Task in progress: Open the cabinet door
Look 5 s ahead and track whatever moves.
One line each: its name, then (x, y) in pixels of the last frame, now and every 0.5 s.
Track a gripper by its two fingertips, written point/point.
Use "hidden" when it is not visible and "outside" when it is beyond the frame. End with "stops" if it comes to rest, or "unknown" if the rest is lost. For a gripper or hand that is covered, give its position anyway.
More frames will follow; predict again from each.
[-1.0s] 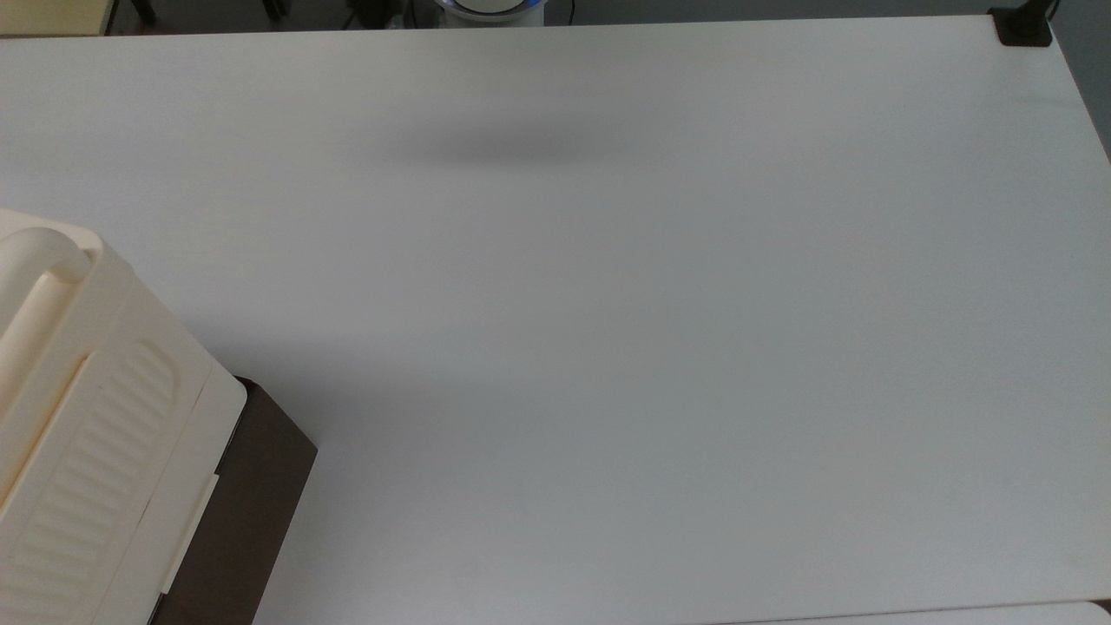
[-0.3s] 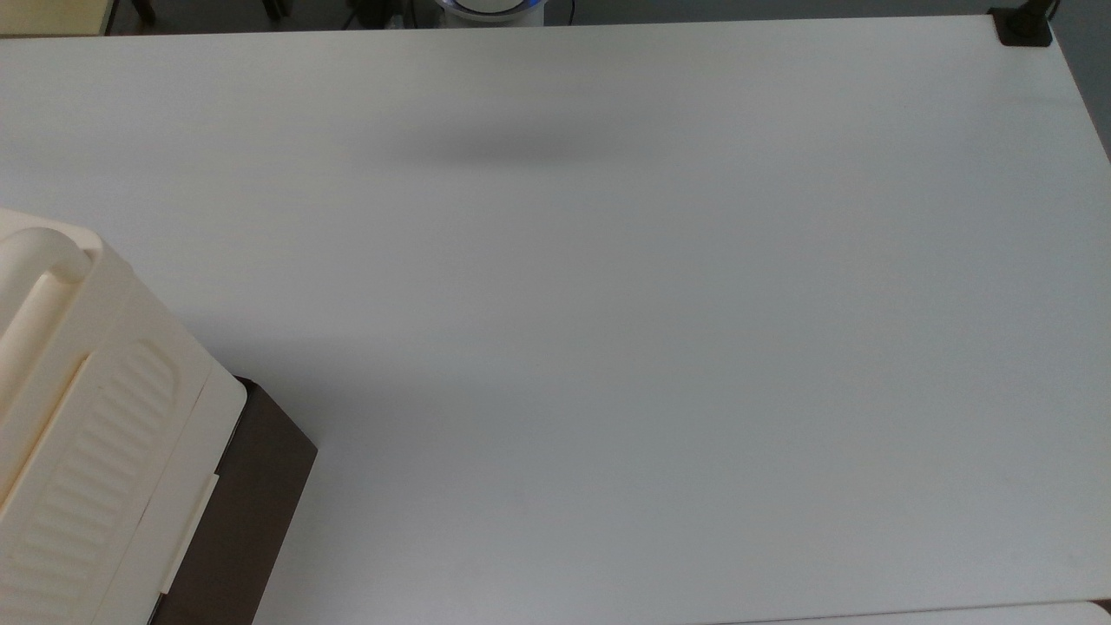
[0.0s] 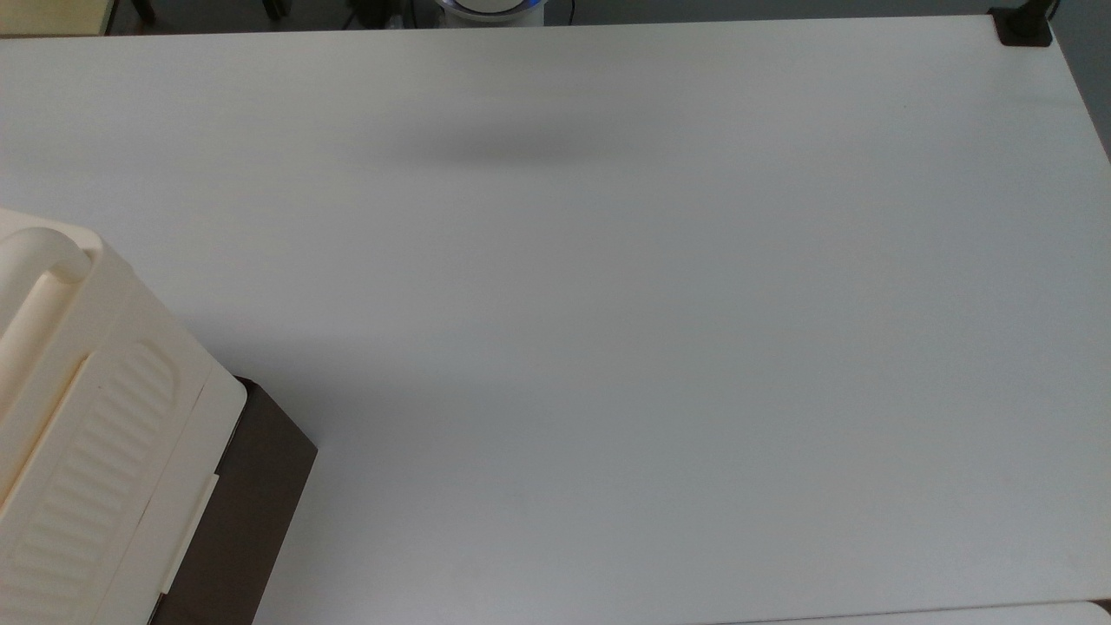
gripper: (309, 17)/(413, 17) (258, 54)/(368, 57) (196, 139)/(319, 150) (178, 237)/(266, 247) (137, 232)/(221, 243) (102, 250)/(173, 265) (94, 268)/(151, 282) (85, 287)/(138, 300) (99, 293)/(115, 297) (103, 283)/(119, 287) (131, 219)/(147, 221)

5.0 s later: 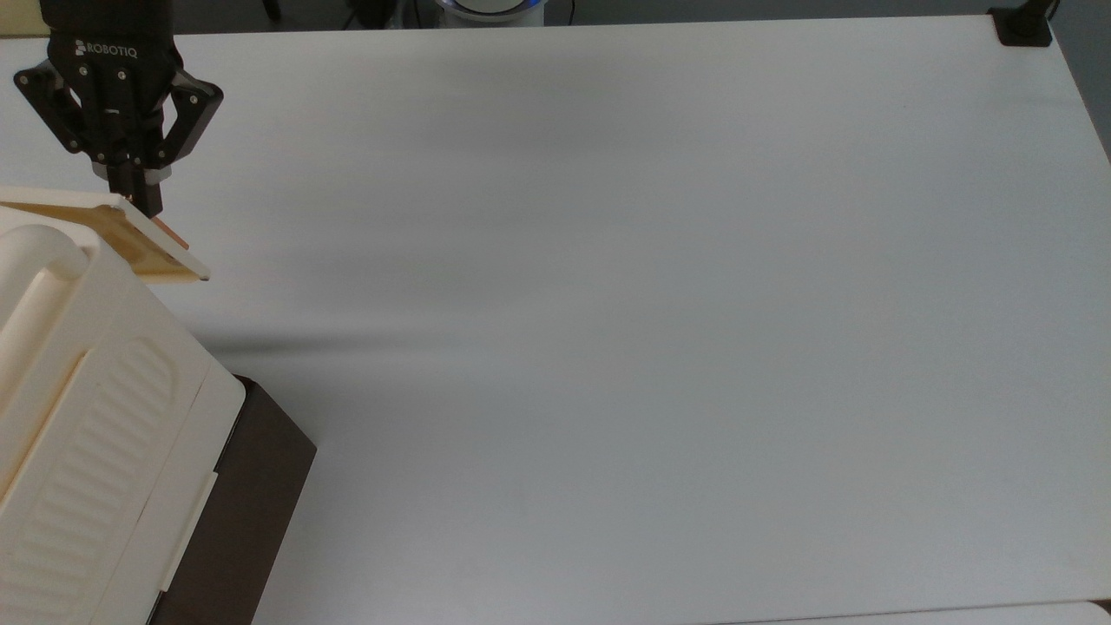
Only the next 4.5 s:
cream cabinet door: (75, 234) (68, 179) (52, 108) (20, 67) (12, 56) stops
gripper: (131, 218)/(147, 220) (128, 136)/(147, 138) (61, 54)/(128, 62) outside outside outside outside (341, 23)/(448, 16) (335, 40)/(439, 35) (339, 32)/(445, 29)

